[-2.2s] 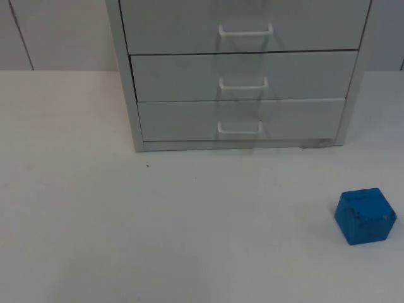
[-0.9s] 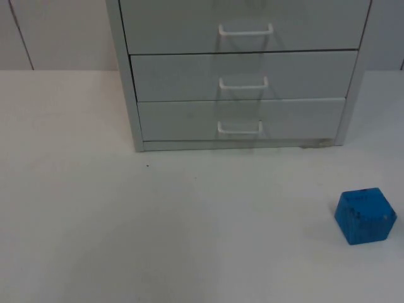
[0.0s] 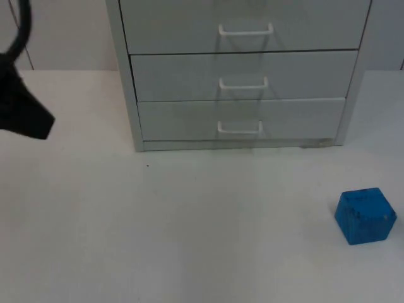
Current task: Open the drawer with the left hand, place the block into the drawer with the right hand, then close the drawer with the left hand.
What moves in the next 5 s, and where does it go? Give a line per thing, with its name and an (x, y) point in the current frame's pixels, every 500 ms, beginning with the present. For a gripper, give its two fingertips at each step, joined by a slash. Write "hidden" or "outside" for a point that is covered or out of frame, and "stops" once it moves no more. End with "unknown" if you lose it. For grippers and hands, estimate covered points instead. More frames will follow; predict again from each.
grey drawer with white handle: (241, 119) (241, 119) (241, 119) (241, 119) (241, 121) (243, 129) (245, 139) (247, 149) (247, 152) stops
robot's left gripper: (6, 117)/(43, 126) (156, 144)/(164, 181) (231, 133)/(233, 165) (257, 133)/(256, 162) (242, 134)/(242, 154) (242, 150)/(242, 153) (250, 201)/(250, 204) (249, 217)/(249, 220) (248, 218)/(247, 224) (240, 216)/(237, 259) (238, 198)/(238, 241)

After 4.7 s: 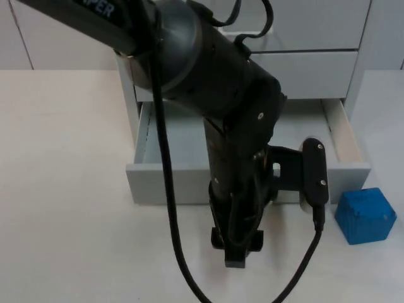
robot's left gripper: (241, 211)/(239, 253) (243, 182)/(247, 226) (217, 121)/(243, 146) (50, 110)/(86, 111) outside outside outside outside outside outside outside
robot's right gripper: outside outside outside outside outside outside outside outside outside (393, 203)/outside (345, 210)/outside

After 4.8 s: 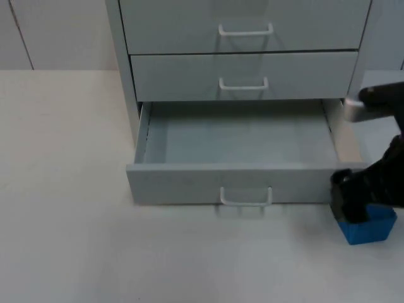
blue block: (365, 216) (370, 215) (355, 182) (335, 141) (313, 121) (288, 132) (263, 144) (253, 148) stops
robot's right gripper: (347, 211)/outside (350, 213)/(398, 205) (377, 178)/outside (390, 125)/outside (269, 118)/(302, 112) (244, 141)/(273, 136) (236, 132)/(276, 126) (270, 76)/(319, 71) (343, 135)/(397, 124) outside outside

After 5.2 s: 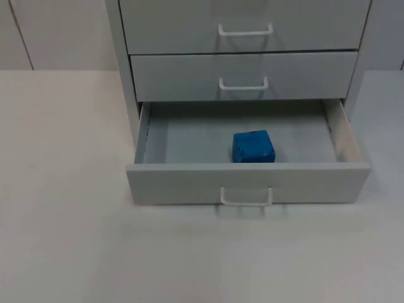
grey drawer with white handle: (246, 152) (246, 152) (246, 152) (246, 152) (246, 152) (246, 152) (246, 150) (243, 135) (241, 119) stops
robot's left gripper: outside outside outside (66, 161)/(66, 161) (164, 199)/(164, 199) (195, 195)/(195, 195) (210, 178)/(210, 178) (210, 129)/(210, 129) (210, 121)/(210, 121) (230, 154)/(230, 154) (229, 168)/(229, 168)

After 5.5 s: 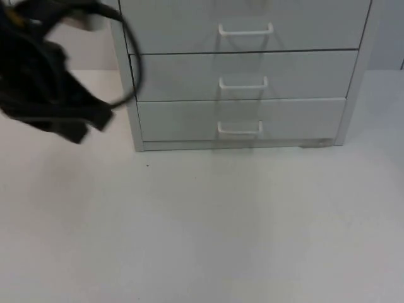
robot's left gripper: (71, 136)/(71, 136) outside outside outside stops

